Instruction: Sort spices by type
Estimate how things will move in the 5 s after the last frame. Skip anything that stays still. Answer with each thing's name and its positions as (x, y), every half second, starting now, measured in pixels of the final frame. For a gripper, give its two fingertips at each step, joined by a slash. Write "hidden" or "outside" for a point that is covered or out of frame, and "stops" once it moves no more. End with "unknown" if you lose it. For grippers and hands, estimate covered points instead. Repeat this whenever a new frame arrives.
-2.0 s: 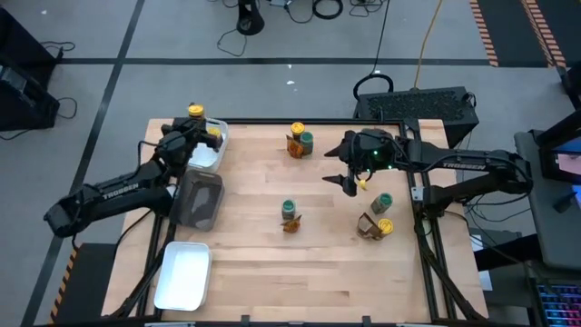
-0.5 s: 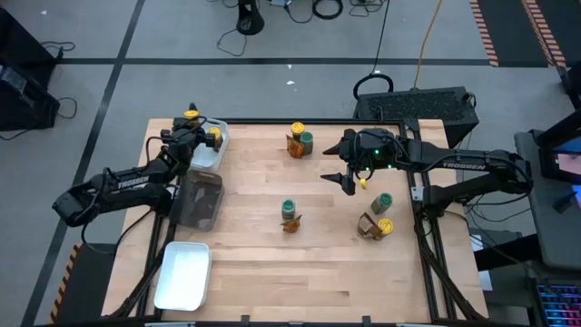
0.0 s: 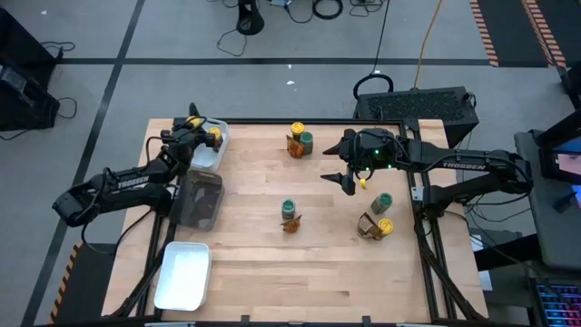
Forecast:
yellow-capped spice jar: (197, 127) (210, 129) stops
robot's left gripper: (188, 122)/(202, 123) (188, 122)/(203, 123) (189, 120)/(204, 122) (200, 114)/(214, 120) (239, 139)/(246, 152) (259, 140)/(264, 155) (272, 151)/(275, 167) stops
robot's right gripper: (320, 175)/(323, 154) (320, 175)/(323, 154) (320, 175)/(323, 155) (320, 174)/(323, 154) (321, 160)/(328, 141) (323, 165)/(331, 148) (348, 200)/(352, 182) (377, 226)/(384, 207) (385, 231)/(383, 209) (389, 236)/(384, 215) (388, 238)/(384, 217)

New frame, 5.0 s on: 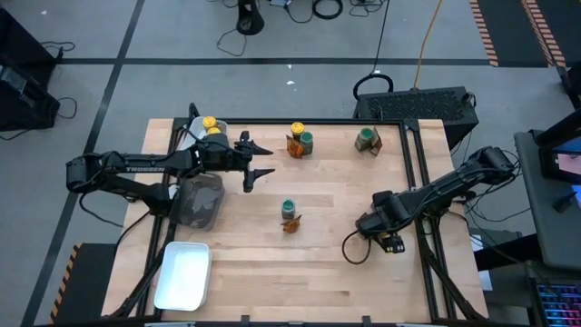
yellow-capped spice jar: hidden hidden hidden hidden hidden (265, 168) (277, 173) (289, 177) stops
robot's left gripper: (274, 154)/(275, 170) (274, 154)/(275, 170) (273, 154)/(275, 170) (272, 156)/(274, 172) (264, 160)/(265, 176) (249, 157)/(252, 172) (250, 154)/(253, 169) (250, 153)/(254, 169) (250, 153)/(253, 169) (251, 153)/(254, 169) (275, 160)/(277, 175)
robot's right gripper: (387, 238)/(383, 218) (385, 235)/(382, 222) (393, 231)/(390, 217) (365, 205)/(365, 190) (307, 179)/(301, 166) (276, 170)/(272, 158) (285, 175)/(281, 163) (296, 179)/(293, 167) (295, 180)/(291, 165) (296, 171)/(293, 154) (318, 173)/(317, 155)

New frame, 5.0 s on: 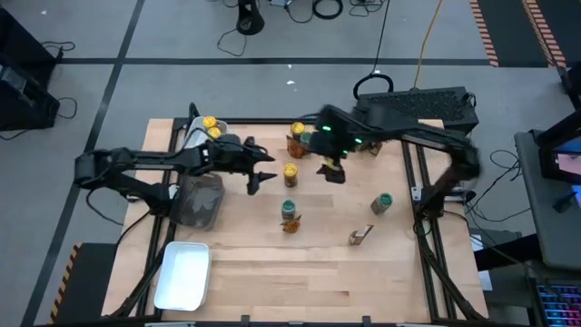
robot's left gripper: (275, 160)/(277, 175) (292, 162)/(293, 177) (294, 161)/(295, 176) (294, 159)/(295, 173) (295, 159)/(296, 173) (295, 160)/(296, 174) (294, 159)/(295, 173) (294, 157)/(296, 172) (295, 160)/(295, 175) stops
robot's right gripper: (318, 173)/(317, 155) (324, 185)/(327, 168) stops

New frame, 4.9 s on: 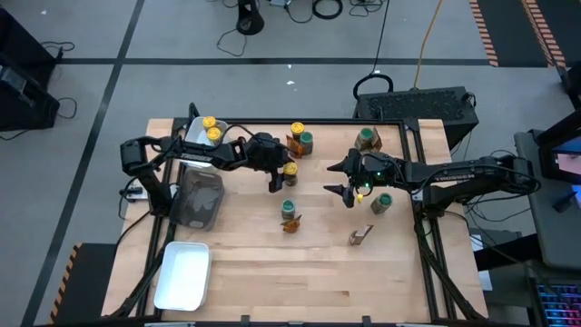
yellow-capped spice jar: (290, 174) (290, 174) (289, 173) (255, 150) (223, 139) (211, 134) (205, 132) (205, 138) stops
robot's left gripper: (294, 163)/(295, 177) (294, 163)/(295, 177) (292, 161)/(293, 174) (261, 137)/(266, 152) (220, 128)/(229, 140) (201, 126)/(213, 135) (193, 122)/(206, 128) (193, 127)/(206, 131) (195, 130)/(209, 133) (196, 130)/(211, 134) (195, 127)/(215, 134)

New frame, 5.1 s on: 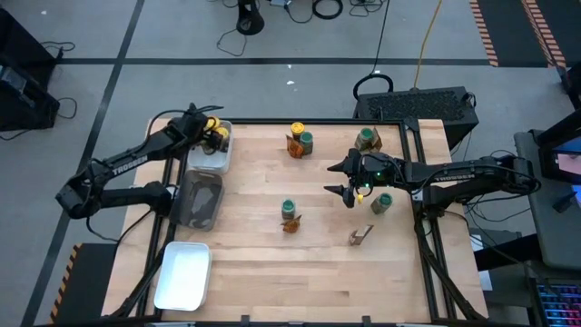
robot's left gripper: (195, 125)/(215, 131) (208, 117)/(226, 126) (251, 112)/(264, 125) (285, 105)/(293, 123) (289, 112)/(301, 123) (295, 113)/(308, 125) (293, 114)/(306, 126) (292, 116)/(305, 128) (290, 118)/(302, 131) stops

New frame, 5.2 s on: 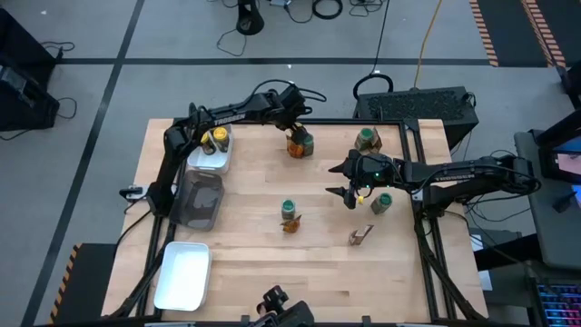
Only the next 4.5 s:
yellow-capped spice jar: (298, 134) (298, 134) (298, 134) (298, 134) (298, 134) hidden hidden hidden hidden (200, 155)
robot's left gripper: (290, 120)/(302, 134) (290, 119)/(301, 133) (292, 120)/(301, 131) (292, 122)/(299, 130) (292, 122)/(299, 131) (290, 113)/(296, 123) (280, 111)/(287, 122) (256, 111)/(263, 121) (215, 127)/(225, 136) (201, 140)/(211, 147)
robot's right gripper: (326, 188)/(329, 172) (326, 188)/(329, 172) (326, 188)/(329, 172) (326, 188)/(329, 172) (326, 188)/(329, 172) (326, 188)/(329, 172) (326, 189)/(329, 172) (327, 196)/(329, 180) (328, 206)/(329, 189) (327, 205)/(328, 188)

